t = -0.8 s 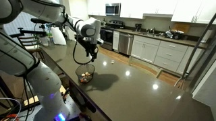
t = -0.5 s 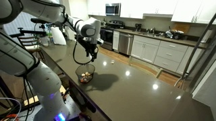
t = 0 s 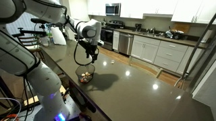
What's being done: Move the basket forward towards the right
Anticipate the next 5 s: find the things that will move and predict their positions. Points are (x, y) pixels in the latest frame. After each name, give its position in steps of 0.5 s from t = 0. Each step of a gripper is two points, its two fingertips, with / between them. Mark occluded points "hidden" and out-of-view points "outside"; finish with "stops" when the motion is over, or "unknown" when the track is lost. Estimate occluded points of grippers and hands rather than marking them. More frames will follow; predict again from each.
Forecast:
black wire basket with small items: (85, 74) (85, 74) (85, 74) (85, 74) (85, 74) (84, 74) (85, 72) (92, 67) (104, 68) (113, 65) (119, 69)
gripper: (93, 63)/(88, 59) (95, 67)/(89, 63) (95, 68)/(88, 64) (96, 73)/(87, 70) (95, 75)/(88, 74) (93, 76)/(90, 75) (92, 73)/(92, 73) (98, 67)/(98, 67) (110, 69)/(109, 69) (118, 68)/(118, 68) (121, 72)/(121, 72)

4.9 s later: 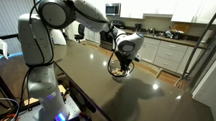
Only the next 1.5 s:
gripper: (121, 72)/(121, 71) (122, 76)/(122, 75) (124, 75)/(122, 70) (121, 63)/(116, 59)

